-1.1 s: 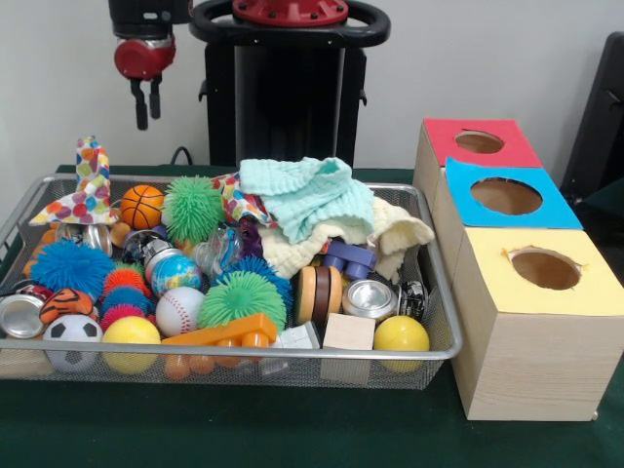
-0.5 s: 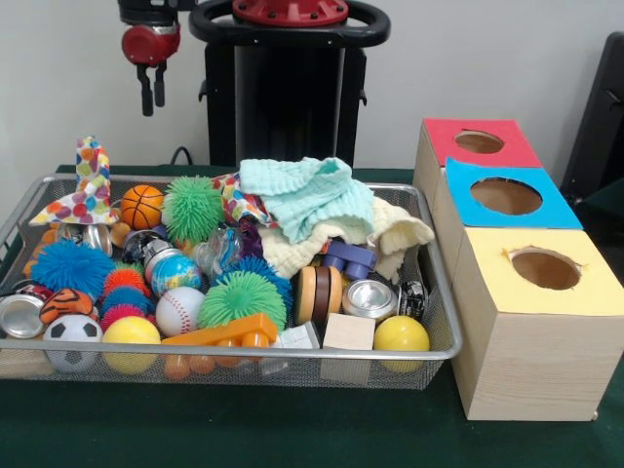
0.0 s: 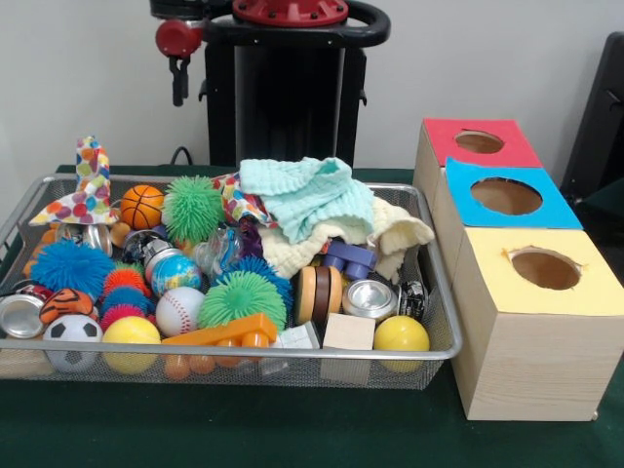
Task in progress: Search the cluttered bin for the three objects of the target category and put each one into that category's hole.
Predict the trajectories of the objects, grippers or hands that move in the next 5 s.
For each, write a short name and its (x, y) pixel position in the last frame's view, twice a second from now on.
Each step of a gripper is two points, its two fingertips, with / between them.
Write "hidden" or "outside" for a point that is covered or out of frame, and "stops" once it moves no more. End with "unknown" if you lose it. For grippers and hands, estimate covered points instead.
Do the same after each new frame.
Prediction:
gripper: (179, 104)/(183, 97) (191, 57)/(177, 52) (159, 47)/(140, 42) (191, 62)/(170, 59) (196, 76)/(176, 74) (198, 87)/(179, 84) (196, 89)/(175, 87) (170, 84)/(152, 79) (139, 67)/(118, 62) (134, 67)/(112, 63) (125, 55)/(101, 49)

